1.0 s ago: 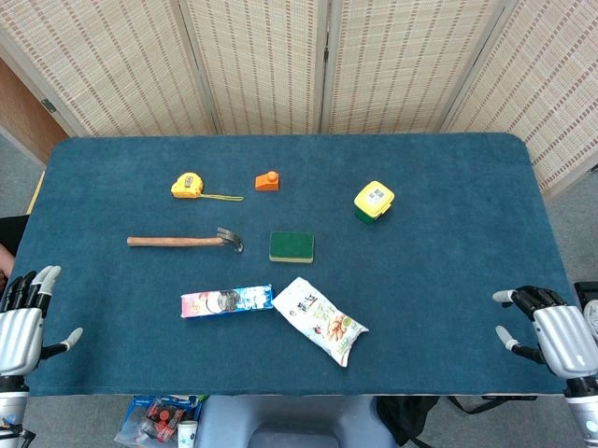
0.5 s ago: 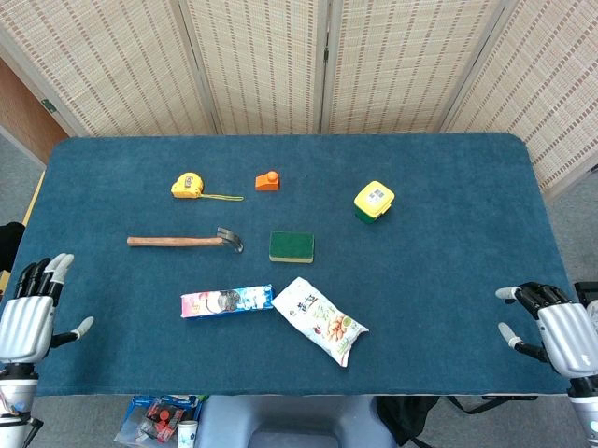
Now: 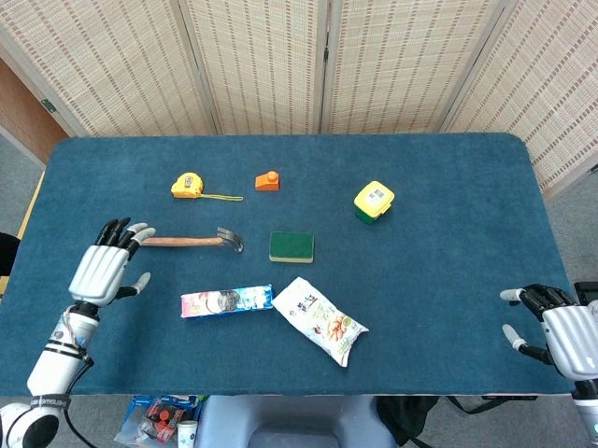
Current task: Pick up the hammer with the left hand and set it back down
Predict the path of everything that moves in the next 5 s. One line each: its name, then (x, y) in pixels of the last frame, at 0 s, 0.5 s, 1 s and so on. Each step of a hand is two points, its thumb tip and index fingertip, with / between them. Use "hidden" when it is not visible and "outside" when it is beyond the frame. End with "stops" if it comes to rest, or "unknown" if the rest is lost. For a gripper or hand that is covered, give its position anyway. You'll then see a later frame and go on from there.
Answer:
wooden-handled claw hammer: (189, 241) (189, 241) (189, 241) (189, 241) (189, 241) (189, 241) (186, 245) (191, 237) (216, 237) (237, 245) (235, 244)
left robot hand: (149, 273)/(153, 230) (185, 260)/(195, 217) (196, 258)/(205, 220) (198, 259)/(206, 225) (204, 256)/(211, 229) (204, 253)/(211, 230) (206, 248)/(211, 231) (218, 240)/(221, 225) (239, 241)/(244, 225) (263, 249)/(267, 235) (262, 247)/(264, 233)
right robot hand: (505, 326)/(501, 295) (508, 327)/(505, 296) (513, 329)/(510, 298) (517, 329)/(514, 298) (519, 328)/(517, 298) stops

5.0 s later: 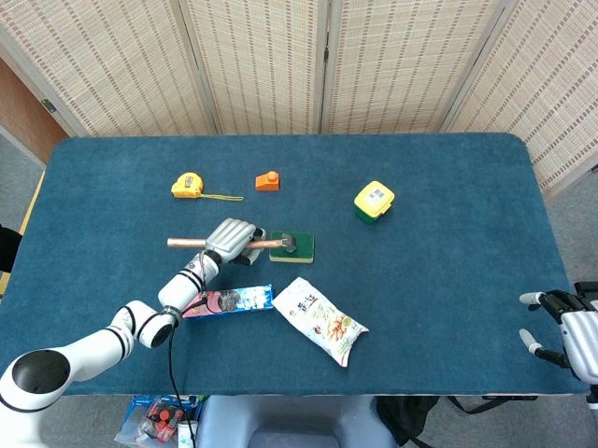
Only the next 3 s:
wooden-handled claw hammer: (235, 244) (232, 242) (226, 243) (203, 242) (196, 258) (199, 265) (199, 265)
left robot hand: (262, 247)/(264, 233) (259, 246)/(262, 231) (253, 246)/(255, 231) (229, 244)/(232, 226) (218, 259)/(226, 226) (177, 257)/(175, 205) (108, 281)/(93, 227)

